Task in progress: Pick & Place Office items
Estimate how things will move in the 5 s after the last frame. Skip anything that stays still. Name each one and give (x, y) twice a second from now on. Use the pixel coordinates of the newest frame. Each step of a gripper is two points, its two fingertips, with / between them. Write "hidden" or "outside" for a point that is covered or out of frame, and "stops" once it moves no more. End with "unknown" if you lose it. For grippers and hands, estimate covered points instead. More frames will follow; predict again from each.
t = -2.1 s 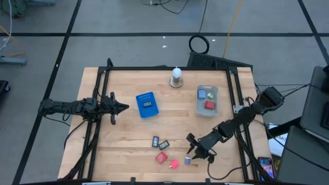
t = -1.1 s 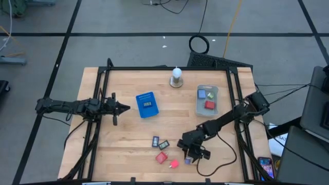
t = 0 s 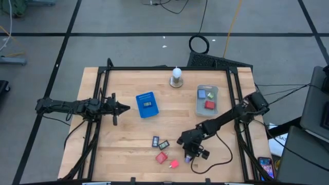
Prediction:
small purple charger: (188, 159) (194, 137) (201, 115) (207, 94) hidden hidden hidden hidden hidden hidden (209, 100)
robot's left gripper: (130, 108)/(130, 108) (130, 108)/(130, 108) (130, 108)/(130, 108) (130, 108)/(130, 108) (130, 108)/(130, 108) (130, 108)/(130, 108) (130, 106)/(130, 107) (136, 113)/(136, 113) (151, 126)/(151, 127) (157, 129)/(156, 142) (157, 134)/(155, 148)
robot's right gripper: (189, 160)/(185, 158) (192, 138)/(189, 134) (208, 109)/(208, 104) (207, 95)/(209, 91) (207, 98)/(208, 95) (203, 97)/(207, 91) (203, 99)/(203, 99) (203, 103)/(203, 103) stops

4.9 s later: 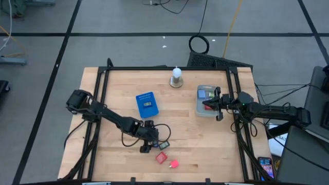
dark blue pulse oximeter: (155, 142) (157, 146) (157, 145) (157, 145) (157, 145) (157, 145) (157, 143) (152, 130) (136, 110) (130, 105) (128, 102)
robot's left gripper: (156, 134)/(154, 146) (158, 136)/(156, 147) (158, 138)/(155, 146) (158, 139)/(156, 153) (157, 139)/(158, 152) (160, 140)/(159, 153) (160, 143)/(160, 149) (157, 129)/(156, 135) (136, 107)/(136, 114) (129, 100)/(130, 106) (128, 101)/(129, 106)

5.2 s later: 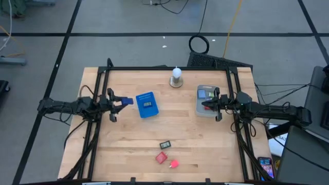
dark blue pulse oximeter: (127, 101) (136, 95) hidden hidden (147, 109) stops
robot's left gripper: (127, 99)/(128, 104) (138, 92)/(140, 96) (148, 99)/(150, 103) (150, 102)/(152, 107) (148, 102)/(150, 110) (146, 95)/(147, 101) (131, 91)/(131, 91) (130, 99)/(130, 99) (132, 102)/(132, 102) stops
robot's right gripper: (202, 105)/(202, 105) (202, 105)/(202, 105) (202, 105)/(202, 105) (202, 105)/(202, 105) (202, 105)/(202, 105) (202, 105)/(202, 105) (202, 105)/(202, 105) (202, 103)/(202, 103) (201, 103)/(201, 103) (201, 101)/(201, 101) (193, 109)/(193, 109)

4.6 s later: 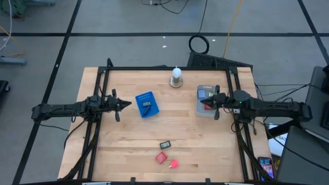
pink charger: (174, 164) (174, 164) (174, 164) (174, 164) (174, 164) (174, 164) (174, 162) (174, 162) (176, 156) (187, 120) (205, 97)
robot's right gripper: (201, 101)/(201, 101) (189, 113)/(189, 112) (174, 135)/(172, 125) (175, 149)/(171, 141) (178, 159)/(173, 150) (176, 167)/(172, 158) (173, 166)/(169, 157) (176, 167)/(172, 160) (173, 166)/(170, 161) (189, 120)/(187, 114) (204, 99)/(204, 93)

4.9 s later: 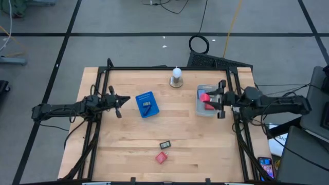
pink charger: (205, 97) (205, 98) (204, 99) (205, 86) (204, 96) (202, 101) (200, 105) stops
robot's right gripper: (204, 100)/(204, 95) (202, 101)/(203, 96) (204, 101)/(205, 96) (202, 88)/(205, 83) (203, 97)/(205, 93) (203, 103)/(204, 100) (200, 103)/(204, 95) (206, 95)/(207, 90) (208, 100)/(208, 100) (206, 102)/(206, 102) (206, 102)/(206, 102)

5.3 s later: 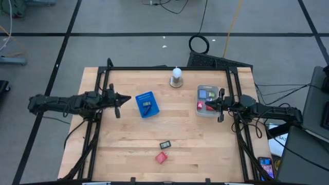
red charger: (161, 157) (161, 157) (161, 157) (161, 157) (161, 157) (162, 159) (163, 158) (162, 156) (155, 137) (137, 112) (122, 93)
robot's left gripper: (131, 97)/(131, 98) (147, 120)/(147, 120) (159, 143)/(156, 149) (166, 150)/(156, 161) (167, 153)/(159, 163) (166, 155)/(159, 164) (166, 153)/(160, 162) (166, 154)/(160, 162) (160, 131)/(154, 142) (131, 96)/(131, 108) (122, 89)/(125, 99)

